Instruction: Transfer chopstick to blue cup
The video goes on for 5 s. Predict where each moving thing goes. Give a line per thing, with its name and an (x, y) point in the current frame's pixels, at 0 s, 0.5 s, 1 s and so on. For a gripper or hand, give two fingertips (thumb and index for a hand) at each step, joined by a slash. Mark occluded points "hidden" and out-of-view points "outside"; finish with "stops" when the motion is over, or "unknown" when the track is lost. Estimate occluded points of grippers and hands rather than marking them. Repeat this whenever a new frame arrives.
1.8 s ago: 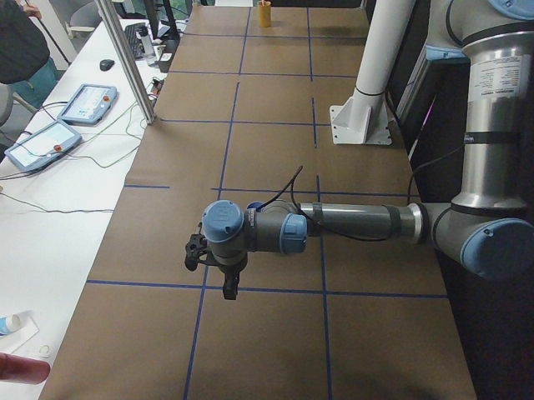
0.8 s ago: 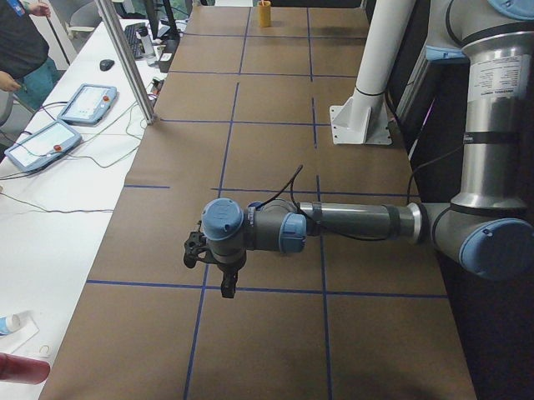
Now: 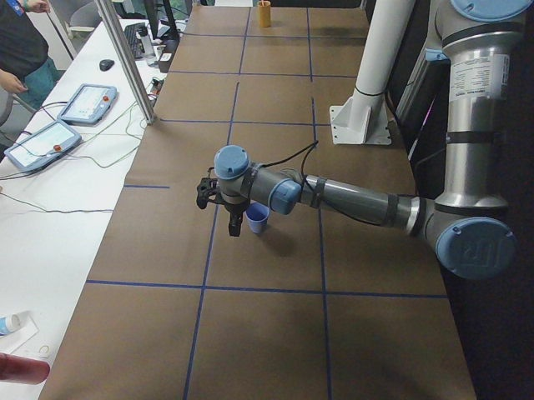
blue cup: (258, 217) (258, 217) (258, 217) (258, 217) (257, 216) (251, 196) (247, 152) (254, 120) (258, 115) (262, 112) (262, 113)
robot's left gripper: (238, 232)/(242, 207) (250, 228)/(254, 205) (254, 232)/(257, 209) (256, 234)/(259, 213) (256, 231)/(258, 220) (253, 215)/(253, 214) (244, 158)/(244, 157) (255, 119)/(255, 118) (262, 115)/(262, 114) (264, 117)/(264, 117) (264, 121)/(263, 116)

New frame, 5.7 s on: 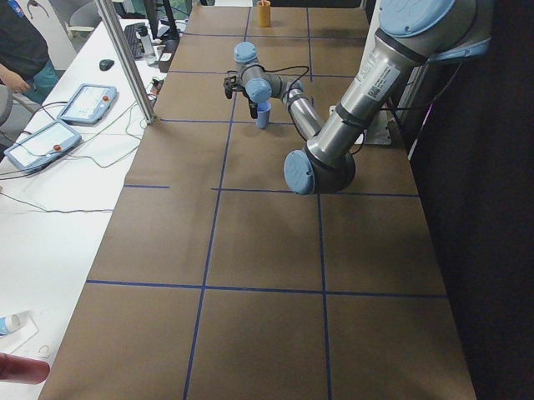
hand on the left: (28, 86)/(26, 93) (51, 83)/(47, 91) (66, 79)/(61, 86) (67, 71)/(62, 78) (67, 63)/(62, 70) (77, 48)/(72, 56) (94, 27)/(90, 36) outside outside outside outside
robot's left gripper: (256, 119)/(255, 102) (249, 128)/(248, 110) (248, 129)/(247, 110) (248, 128)/(247, 110) (248, 129)/(248, 111) (248, 130)/(248, 112) (249, 130)/(248, 112) (249, 130)/(249, 112) (251, 129)/(250, 111) stops
robot's right gripper: (267, 1)/outside (268, 1)/outside outside outside outside outside outside outside outside outside outside

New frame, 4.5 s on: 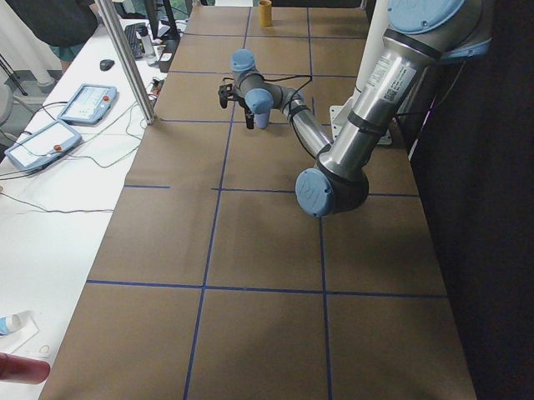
pink chopstick: hidden hidden hidden hidden hidden hidden (251, 64) (251, 80) (252, 89) (252, 99) (252, 103)
hand on the left: outside outside outside outside outside outside outside outside outside (102, 20)/(98, 28) (86, 22)/(81, 30)
robot's left gripper: (252, 129)/(251, 111) (254, 129)/(253, 111) (255, 129)/(254, 111) (250, 131)/(250, 112) (231, 146)/(236, 128) (217, 179)/(228, 160) (213, 190)/(225, 171) (211, 195)/(224, 175) stops
robot's right gripper: outside outside outside outside outside (239, 27)/(240, 26) (246, 55)/(246, 54) (245, 71)/(245, 70) (252, 81)/(252, 80) (253, 86)/(254, 81) (252, 79)/(255, 68)

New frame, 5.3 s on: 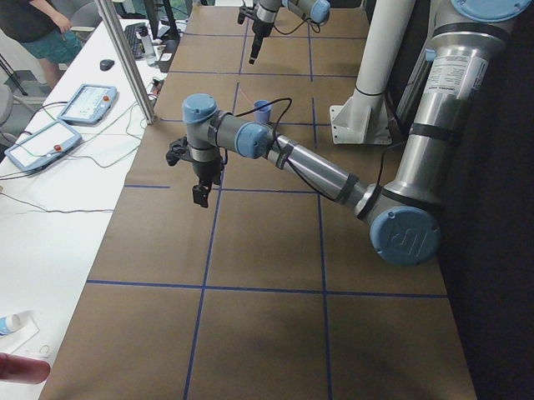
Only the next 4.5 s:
hand on the left: (70, 25)/(64, 33) (54, 43)/(48, 49) (38, 60)/(33, 65) (39, 70)/(34, 75) (40, 76)/(35, 81) stops
robot's left gripper: (205, 208)/(217, 187) (211, 244)/(222, 220) (215, 260)/(224, 234) (220, 270)/(229, 243) (222, 273)/(231, 246) (225, 280)/(233, 252) (231, 289)/(238, 259) (236, 298)/(243, 268) stops
robot's right gripper: (252, 63)/(255, 52) (249, 37)/(250, 26) (248, 9)/(247, 0) outside (265, 2)/outside stops

